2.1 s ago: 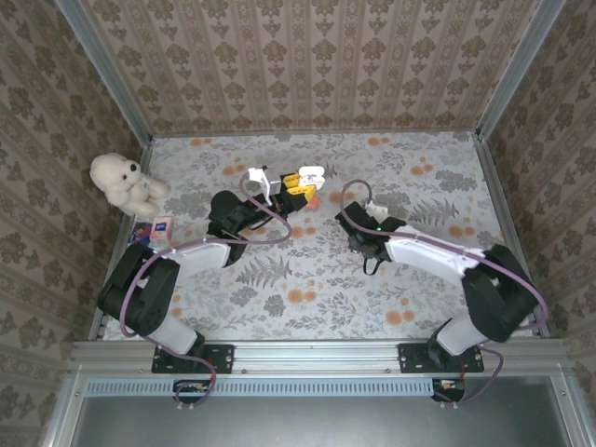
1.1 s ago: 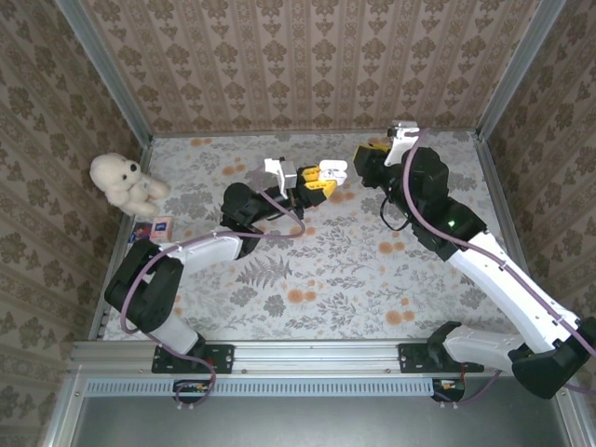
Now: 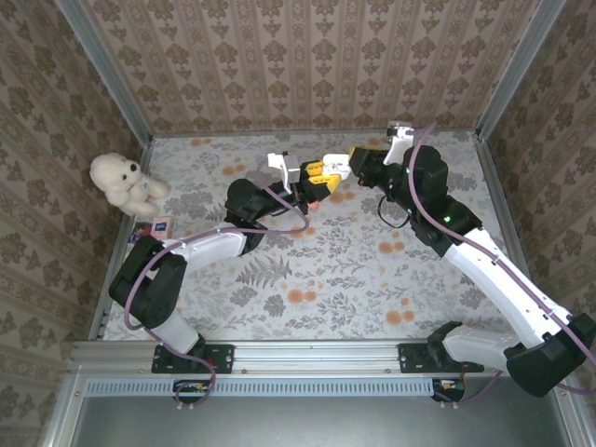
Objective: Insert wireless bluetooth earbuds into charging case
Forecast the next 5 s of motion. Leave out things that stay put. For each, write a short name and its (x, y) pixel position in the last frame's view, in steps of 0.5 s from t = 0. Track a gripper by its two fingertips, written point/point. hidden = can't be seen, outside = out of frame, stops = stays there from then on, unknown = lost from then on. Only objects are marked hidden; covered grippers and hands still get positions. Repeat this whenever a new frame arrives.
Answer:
white earbud charging case: (336, 167) (337, 167) (337, 167) (336, 167) (337, 167) (335, 169) (332, 173) (326, 181) (323, 177) (321, 170) (318, 166)
white wireless earbud: (347, 169) (345, 170) (345, 170) (344, 170) (344, 170) (342, 172) (339, 176) (333, 184) (330, 179) (327, 172) (324, 168)
robot's left gripper: (336, 168)/(338, 173) (337, 168)/(339, 174) (337, 168)/(339, 173) (337, 168)/(339, 173) (337, 168)/(339, 173) (337, 169)/(339, 174) (337, 169)/(339, 174) (325, 185)/(328, 189) (325, 183)/(328, 187) (311, 161)/(314, 164) (313, 162)/(316, 165)
robot's right gripper: (353, 149)/(359, 149) (362, 149)/(367, 149) (357, 152)/(363, 152) (353, 155)/(358, 155) (353, 156)/(357, 156) (354, 158)/(357, 157) (360, 165)/(366, 165) (400, 223)/(420, 236) (460, 241)/(471, 265) (462, 237)/(473, 261) (452, 246)/(464, 268)

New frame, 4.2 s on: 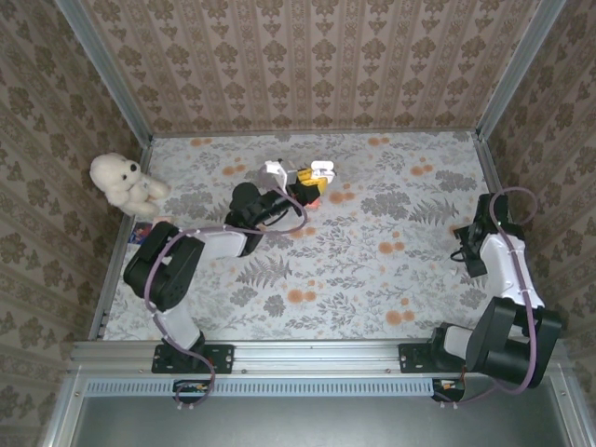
white earbud charging case: (322, 172) (320, 169) (317, 165) (316, 163) (321, 167) (324, 177) (327, 184) (329, 186) stops
white wireless earbud: (329, 174) (326, 170) (323, 167) (321, 164) (327, 169) (331, 179) (333, 187) stops
white wireless earbud: (454, 272) (451, 272) (448, 272) (446, 272) hidden (423, 247) (422, 249) hidden hidden hidden hidden
robot's left gripper: (322, 173)/(325, 176) (313, 162)/(316, 165) (313, 162)/(317, 165) (316, 163)/(319, 166) (322, 168)/(325, 172) (324, 181)/(327, 185) (327, 185)/(330, 189) (330, 187)/(333, 192) stops
robot's right gripper: (465, 241)/(474, 266) (455, 243)/(467, 265) (449, 248)/(461, 269) (429, 248)/(442, 267) (423, 226)/(438, 245) (421, 223)/(436, 239) (410, 232)/(424, 247) (396, 245)/(410, 261) (396, 250)/(414, 265) (393, 256)/(408, 271) (397, 256)/(410, 270)

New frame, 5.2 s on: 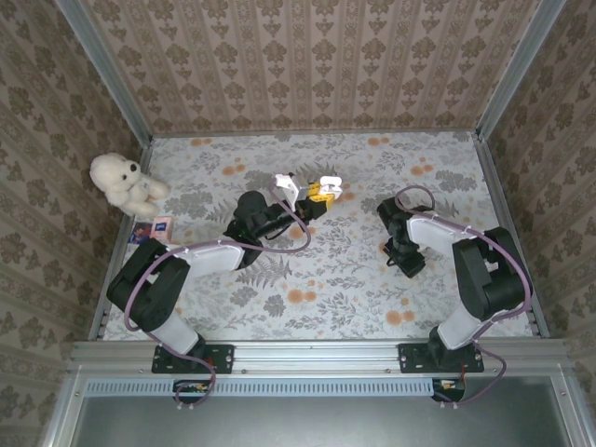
white wireless earbud: (336, 190) (335, 189) (333, 189) (331, 187) (329, 189) (329, 189) (329, 189) (329, 190) (326, 187) (331, 185) (336, 178)
white wireless earbud: hidden hidden hidden (350, 242) (344, 248) (342, 249) (342, 248) hidden (364, 221) hidden hidden
robot's left gripper: (330, 188)/(333, 193) (330, 188)/(333, 193) (327, 188)/(330, 192) (325, 185)/(328, 190) (323, 188)/(326, 192) (322, 187)/(326, 192) (322, 188)/(325, 192) (321, 188)/(325, 192) (319, 186)/(322, 190) (323, 184)/(326, 188) (329, 176)/(332, 181)
robot's right gripper: (397, 258)/(409, 271) (398, 256)/(406, 263) (383, 246)/(390, 249) (350, 236)/(357, 235) (348, 243)/(360, 241) (344, 243)/(357, 242) (347, 244)/(356, 243) (360, 241)/(367, 241) (371, 204)/(379, 205) (368, 159)/(377, 160) (351, 153)/(359, 152)

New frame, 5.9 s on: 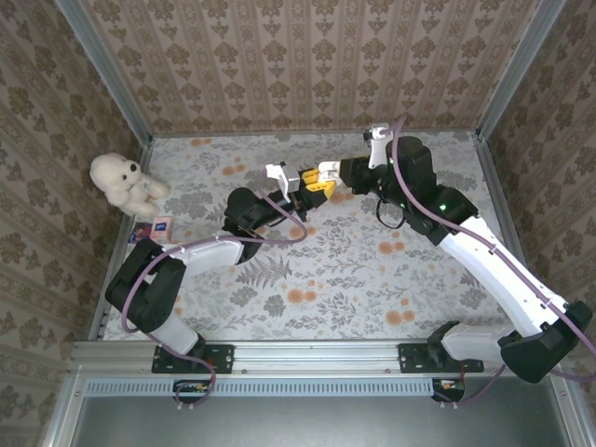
white earbud charging case: (331, 173) (331, 173) (331, 172) (332, 172) (332, 171) (332, 173) (332, 176) (332, 183) (332, 198) (332, 213) (332, 225)
robot's left gripper: (331, 174)/(334, 180) (331, 174)/(334, 179) (331, 173)/(333, 178) (332, 174)/(334, 179) (332, 172)/(334, 177) (333, 174)/(335, 179) (337, 181)/(339, 186) (332, 175)/(335, 179) (328, 211)/(330, 211) (316, 224)/(331, 216) (266, 203)/(296, 198)
robot's right gripper: (342, 162)/(349, 161) (339, 165)/(346, 163) (333, 171)/(340, 169) (330, 173)/(345, 168) (335, 161)/(359, 157) (345, 132)/(362, 135) (337, 160)/(346, 160) (359, 185)/(373, 189) (378, 202)/(394, 209) (378, 199)/(397, 209) (397, 188)/(430, 204)

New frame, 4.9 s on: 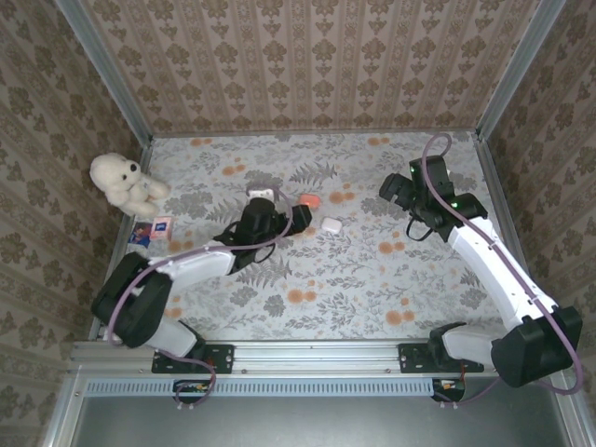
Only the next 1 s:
robot's left gripper: (280, 214)/(307, 208) (180, 203)/(216, 200) (180, 215)/(213, 214)
robot's right gripper: (390, 188)/(422, 204) (419, 205)/(454, 214) (409, 212)/(442, 215)

